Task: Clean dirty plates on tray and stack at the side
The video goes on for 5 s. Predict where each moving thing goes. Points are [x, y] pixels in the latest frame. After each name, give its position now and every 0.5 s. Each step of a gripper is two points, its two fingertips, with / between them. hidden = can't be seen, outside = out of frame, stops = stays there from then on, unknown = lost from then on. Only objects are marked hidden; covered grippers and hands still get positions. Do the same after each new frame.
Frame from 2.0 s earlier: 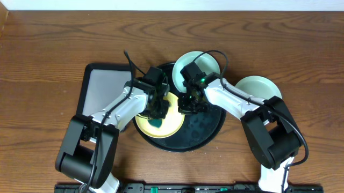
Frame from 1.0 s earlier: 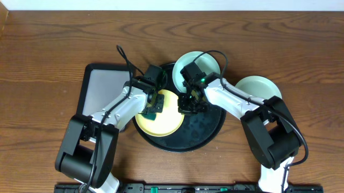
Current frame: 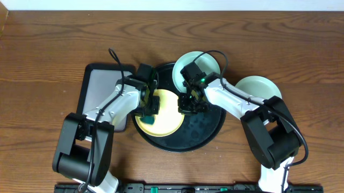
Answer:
yellow plate: [160, 113] [160, 113] [163, 110] [166, 106] [169, 98] [172, 88] [177, 80] [188, 88] [233, 91] [259, 97] [257, 97]
green and yellow sponge: [149, 113] [159, 110] [136, 98] [113, 85] [102, 80] stops
robot's left gripper: [150, 112]/[152, 112] [160, 110]/[161, 110] [143, 101]/[145, 100] [119, 76]/[121, 76] [98, 77]/[100, 76] stops
robot's right gripper: [183, 112]/[183, 112] [183, 112]/[183, 112] [183, 113]/[183, 113] [185, 109]/[185, 109] [197, 89]/[197, 89] [188, 81]/[188, 81] [192, 77]/[192, 77] [204, 85]/[204, 85] [279, 89]/[279, 89] [285, 101]/[289, 103] [244, 67]/[253, 69]

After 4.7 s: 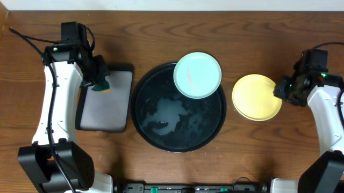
mint green plate: [197, 75] [197, 75] [196, 75] [194, 76] [187, 79] [169, 89] stops
green and yellow sponge: [101, 80] [101, 80] [101, 80] [101, 80] [101, 81] [111, 81] [146, 82] [153, 86] [159, 91] [165, 90] [171, 90]
robot's left gripper: [98, 78]/[100, 77] [98, 78]/[100, 77] [98, 77]/[100, 77] [98, 77]/[100, 77] [98, 77]/[100, 77] [109, 79]/[111, 79] [149, 79]/[151, 79] [167, 90]/[169, 90] [156, 88]/[157, 88] [171, 87]/[172, 87] [168, 98]/[170, 99]
robot's right gripper: [275, 90]/[284, 94] [225, 58]/[235, 58] [218, 69]/[219, 69] [214, 69]/[218, 68] [211, 75]/[211, 75] [192, 91]/[192, 91] stops

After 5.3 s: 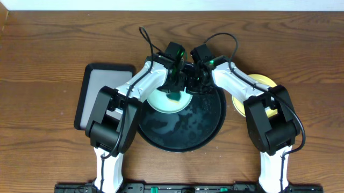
mint green plate: [169, 91] [169, 91] [169, 91] [169, 91] [179, 83] [189, 74] [188, 81] [199, 83] [239, 85] [259, 92] [257, 96]
green and yellow sponge: [175, 90] [166, 101] [173, 88] [139, 76] [125, 75] [120, 74] [120, 74] [119, 77] [117, 80] [114, 81] [110, 85]
robot's left gripper: [176, 87]/[177, 87] [164, 100]/[166, 100] [170, 86]/[172, 86] [136, 71]/[138, 70] [117, 70]/[118, 69] [117, 70]/[119, 69] [117, 70]/[119, 69] [117, 70]/[118, 70] [116, 78]/[118, 77] [110, 78]/[112, 77] [107, 78]/[108, 77]
robot's right gripper: [191, 93]/[191, 93] [191, 93]/[191, 93] [191, 93]/[191, 93] [191, 93]/[191, 93] [202, 77]/[202, 77] [204, 69]/[204, 69] [202, 71]/[202, 71] [208, 79]/[208, 79] [275, 86]/[275, 86] [285, 103]/[286, 103] [263, 78]/[278, 82]

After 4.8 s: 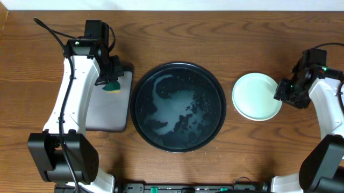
green and yellow sponge: [112, 82] [106, 90] [110, 100] stops
robot's left gripper: [110, 78]/[111, 77] [106, 86]/[107, 86] [100, 96]/[116, 93] [72, 76]/[96, 71] [67, 109]/[91, 101] [90, 128]/[108, 119] [92, 130]/[110, 121] stops
robot's right gripper: [276, 96]/[288, 101] [234, 73]/[251, 74] [230, 75]/[247, 75] [236, 68]/[264, 67] [264, 76]/[298, 81] [253, 99]/[282, 104] [246, 100]/[273, 104] [246, 114]/[274, 118] [248, 108]/[276, 111] [252, 109]/[280, 111] [244, 112]/[273, 108]

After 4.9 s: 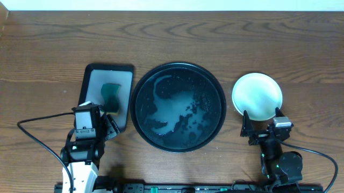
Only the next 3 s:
robot's left gripper: [92, 131]/[110, 121] [92, 131]/[110, 121] [88, 126]/[106, 116] [85, 107]/[107, 104] [89, 111]/[111, 109] stops

